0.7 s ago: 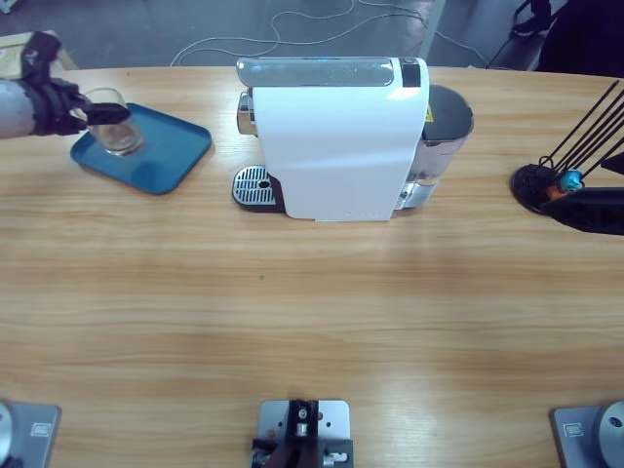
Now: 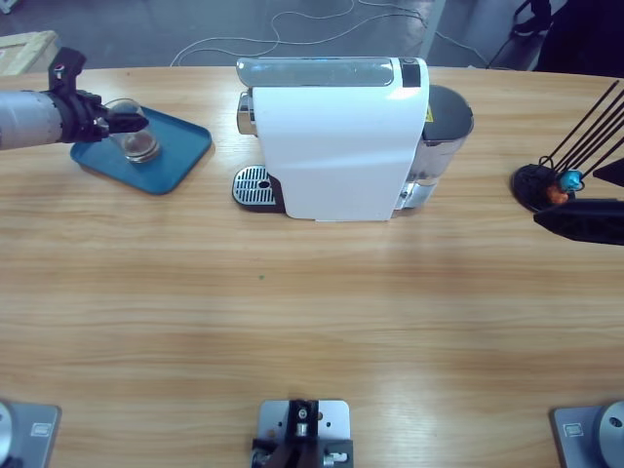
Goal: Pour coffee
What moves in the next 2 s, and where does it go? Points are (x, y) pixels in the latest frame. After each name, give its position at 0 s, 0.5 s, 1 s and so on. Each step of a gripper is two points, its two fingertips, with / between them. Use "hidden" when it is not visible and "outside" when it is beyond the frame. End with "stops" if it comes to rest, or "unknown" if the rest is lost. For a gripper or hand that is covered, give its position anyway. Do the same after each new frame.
left gripper: (149, 122)/(130, 115) (142, 119)/(109, 110) (103, 127)/(48, 115) (94, 213)/(51, 177) (86, 283)/(53, 226)
right gripper: (533, 217)/(592, 175) (530, 219)/(588, 175) (559, 218)/(617, 174) (593, 244)/(621, 197) (620, 264)/(622, 215)

